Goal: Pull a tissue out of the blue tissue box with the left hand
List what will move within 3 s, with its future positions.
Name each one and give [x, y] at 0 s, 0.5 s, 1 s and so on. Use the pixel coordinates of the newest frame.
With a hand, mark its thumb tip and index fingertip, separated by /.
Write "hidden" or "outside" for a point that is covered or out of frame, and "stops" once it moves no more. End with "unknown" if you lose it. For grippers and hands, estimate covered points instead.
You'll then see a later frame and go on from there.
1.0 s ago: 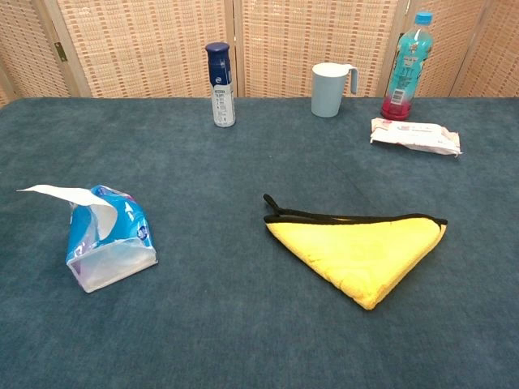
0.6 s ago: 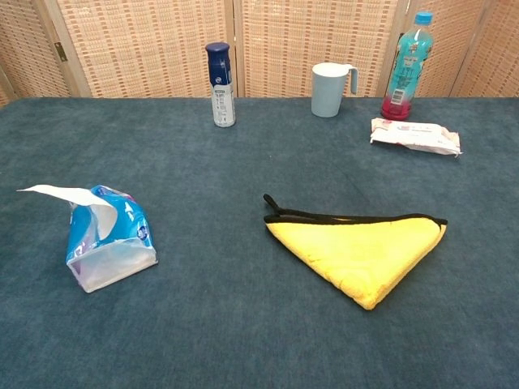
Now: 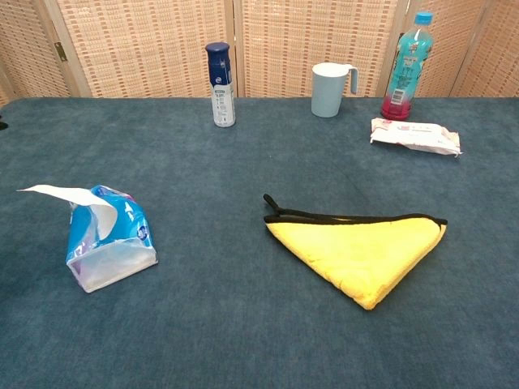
blue soft tissue pack: [109, 240] [109, 240] [109, 240] [106, 246] [97, 262] stops
white tissue: [87, 206] [87, 206] [87, 206] [64, 199] [51, 157] [30, 147] [11, 198]
left robot hand: [0, 212]/[8, 126] [36, 228]/[75, 149] [65, 207]/[86, 188] [46, 191]/[62, 176] [27, 115]/[45, 103] [0, 83]/[2, 69] outside

